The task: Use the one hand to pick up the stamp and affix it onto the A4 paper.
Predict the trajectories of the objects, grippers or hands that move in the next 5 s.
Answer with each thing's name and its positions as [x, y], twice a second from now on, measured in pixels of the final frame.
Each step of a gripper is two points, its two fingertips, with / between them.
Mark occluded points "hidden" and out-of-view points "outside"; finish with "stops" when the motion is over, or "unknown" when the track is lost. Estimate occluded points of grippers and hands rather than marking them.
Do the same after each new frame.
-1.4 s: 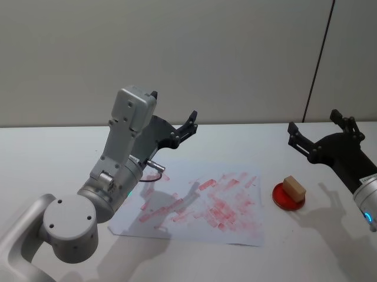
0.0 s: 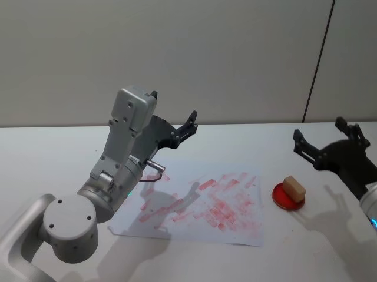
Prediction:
wooden block stamp: [294, 189] [294, 189] [294, 189] [294, 189] [294, 189] [294, 189] [293, 190] [292, 190] [287, 177] [263, 165] [247, 170]
robot's right gripper: [298, 140]/[337, 128] [301, 172]/[338, 161] [291, 191]/[325, 177] [279, 196]/[311, 182] [274, 198]/[306, 183] [273, 199]/[304, 184] [278, 196]/[297, 187] [285, 193]/[292, 190] [282, 182]/[289, 179] [255, 159]/[262, 155] [232, 180]/[239, 176]

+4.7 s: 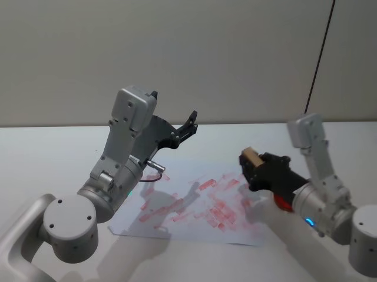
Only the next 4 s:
wooden block stamp: [252, 160] [244, 177] [237, 193] [236, 182] [265, 159] [287, 173] [290, 181] [288, 189] [286, 191]
robot's right gripper: [243, 164]/[250, 160] [230, 190]/[236, 186] [229, 202]/[236, 197] [228, 185]/[235, 181] [256, 162]/[263, 159] [279, 176]/[287, 173] [283, 183]/[290, 180] [282, 190]/[291, 185] [274, 194]/[297, 183]

